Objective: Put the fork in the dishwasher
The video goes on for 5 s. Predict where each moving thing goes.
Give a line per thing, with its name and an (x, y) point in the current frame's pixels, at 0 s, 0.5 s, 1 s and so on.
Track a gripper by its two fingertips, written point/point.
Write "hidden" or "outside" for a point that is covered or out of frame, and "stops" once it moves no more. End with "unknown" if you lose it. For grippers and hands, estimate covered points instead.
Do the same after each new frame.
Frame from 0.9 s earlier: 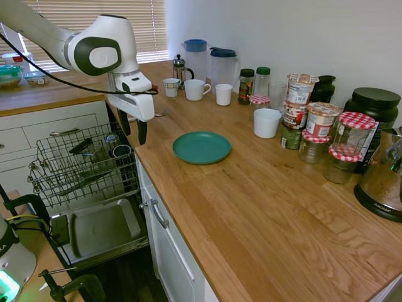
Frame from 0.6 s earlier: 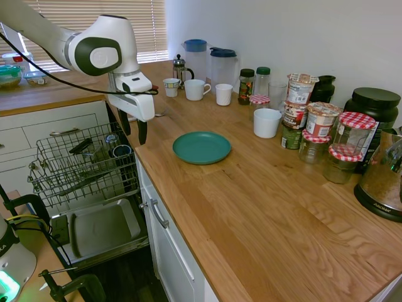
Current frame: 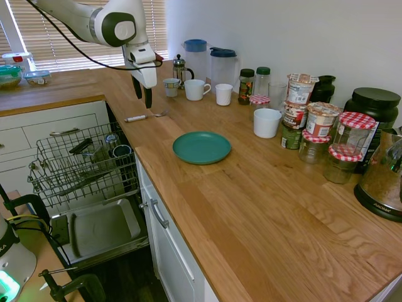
silver fork with white handle: (147, 116) (147, 116) (147, 116) (147, 116) (147, 116) (147, 116) (147, 116) (146, 114) (144, 105) (112, 99) (92, 103)
gripper: (149, 106)/(141, 97) (149, 102)/(143, 94) (152, 109)/(146, 102) (152, 117)/(146, 110) (151, 120)/(145, 113) (152, 120)/(146, 113) (150, 118)/(147, 114) (148, 116)/(148, 115) (147, 108)/(147, 108) (117, 99)/(117, 98) (98, 98)/(98, 98)

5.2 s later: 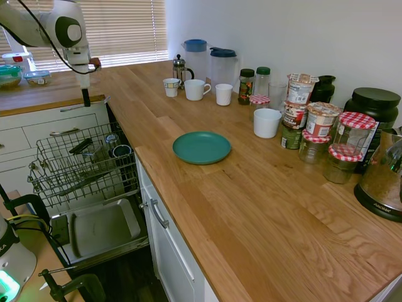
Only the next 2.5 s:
silver fork with white handle: (85, 105) (66, 131) (70, 149) (76, 166) (80, 176) (81, 179)
gripper: (90, 102)/(90, 102) (68, 130)/(68, 129) (71, 155)/(71, 155) (77, 168)/(77, 168) (82, 176)/(82, 176) (84, 177)/(84, 175)

